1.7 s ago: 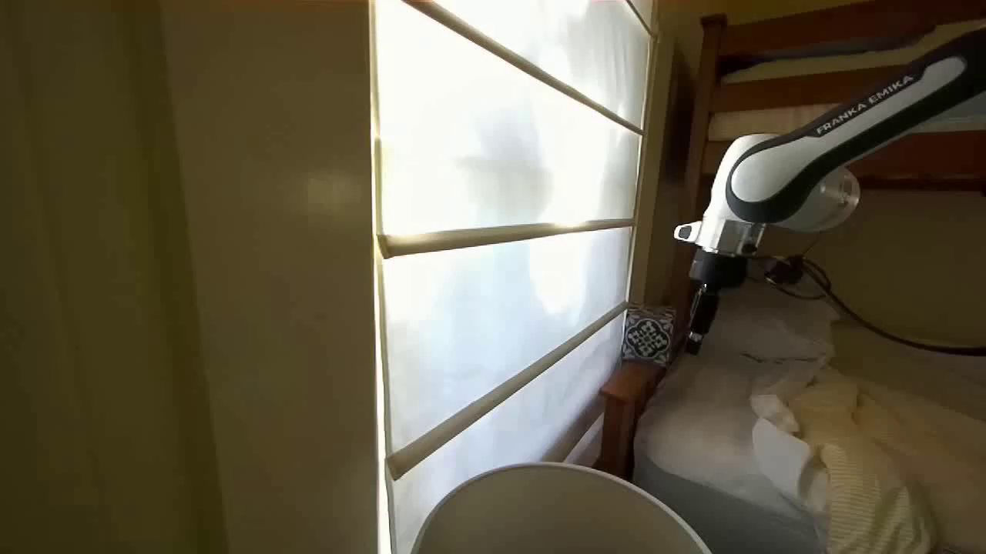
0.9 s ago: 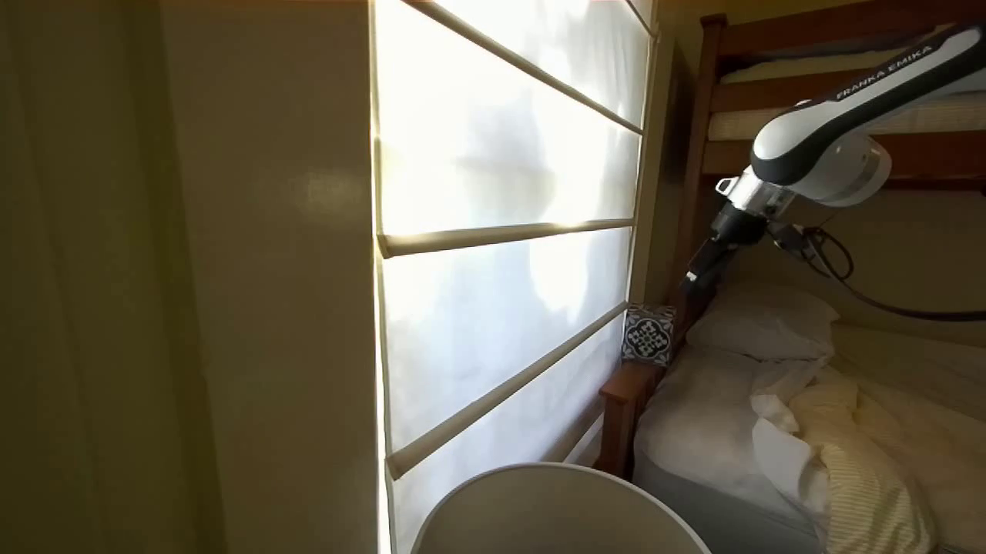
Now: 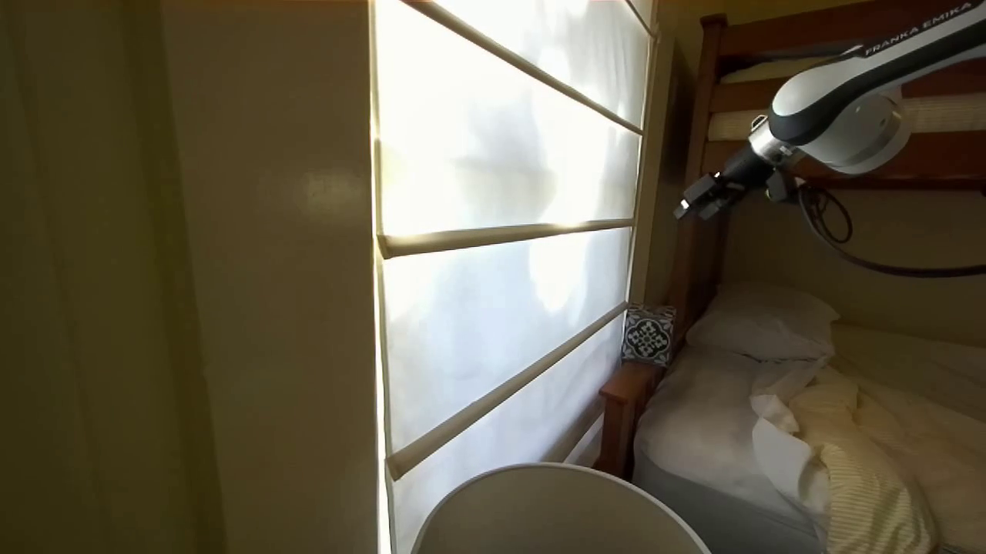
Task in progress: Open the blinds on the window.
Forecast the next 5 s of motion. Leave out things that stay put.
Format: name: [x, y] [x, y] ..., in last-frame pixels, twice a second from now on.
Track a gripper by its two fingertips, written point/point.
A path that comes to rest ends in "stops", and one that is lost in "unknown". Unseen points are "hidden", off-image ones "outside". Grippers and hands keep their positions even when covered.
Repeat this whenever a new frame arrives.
gripper: [703, 218]/[679, 218] [706, 145]/[674, 135] [720, 101]/[687, 86] [727, 88]/[696, 67] [736, 29]/outside [735, 25]/outside [715, 2]/outside [704, 15]/[669, 8] [701, 19]/[665, 13] [691, 29]/[656, 22] [688, 44]/[654, 36]

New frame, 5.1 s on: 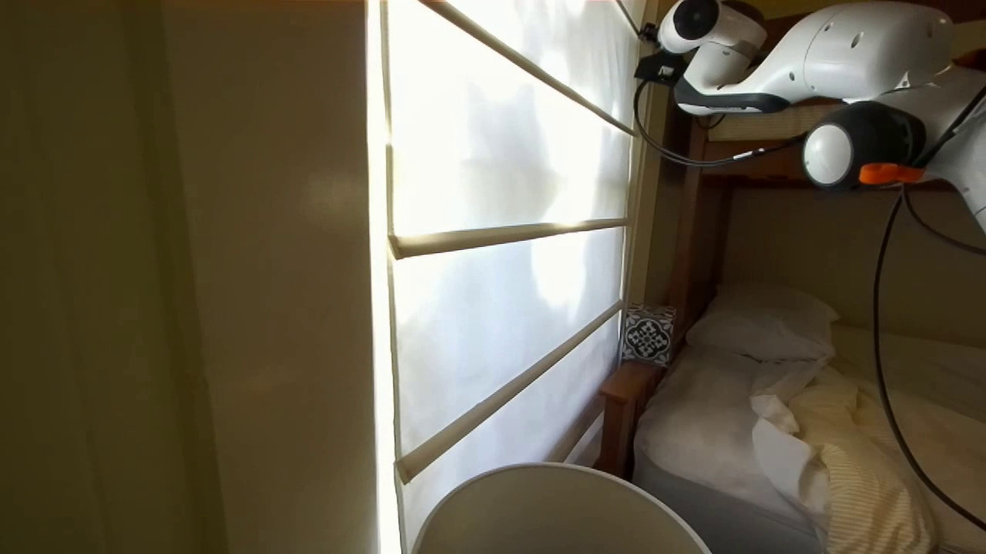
thin blind pull cord: [635, 162] [639, 162] [641, 162] [636, 162] [636, 162] [635, 162] [633, 162] [636, 162] [624, 162] [637, 166] [653, 174]
gripper: [688, 43]/[654, 35] [698, 27]/[663, 15] [695, 24]/[661, 12] [687, 34]/[654, 22] [690, 38]/[658, 26] [686, 42]/[655, 30] [659, 35]/[646, 28] [655, 29]/[651, 27] [623, 30]/[619, 29] [651, 49]/[647, 49] [667, 78]/[663, 79]

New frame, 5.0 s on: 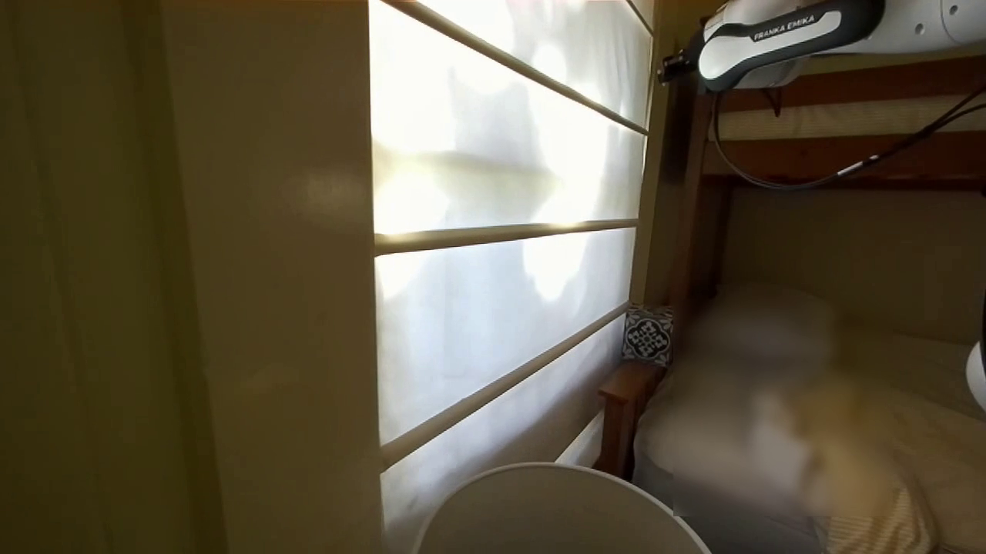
white roman blind: [505, 239] [511, 234] [516, 232] [513, 229] [514, 215] [516, 208] [516, 205] [515, 190] [515, 171] [514, 160] [513, 157]
thin blind pull cord: [653, 174] [659, 190] [659, 200] [655, 204] [663, 214] [671, 222] [675, 227] [688, 231] [696, 232] [692, 180] [679, 145]
gripper: [667, 78]/[663, 79] [670, 134]/[666, 135] [670, 165]/[666, 165] [667, 173]/[663, 174] [663, 231]/[659, 231] [682, 274]/[678, 274] [683, 275]/[679, 276] [700, 320]/[697, 321] [720, 363]/[716, 364] [727, 411]/[722, 413] [775, 415]/[749, 418]

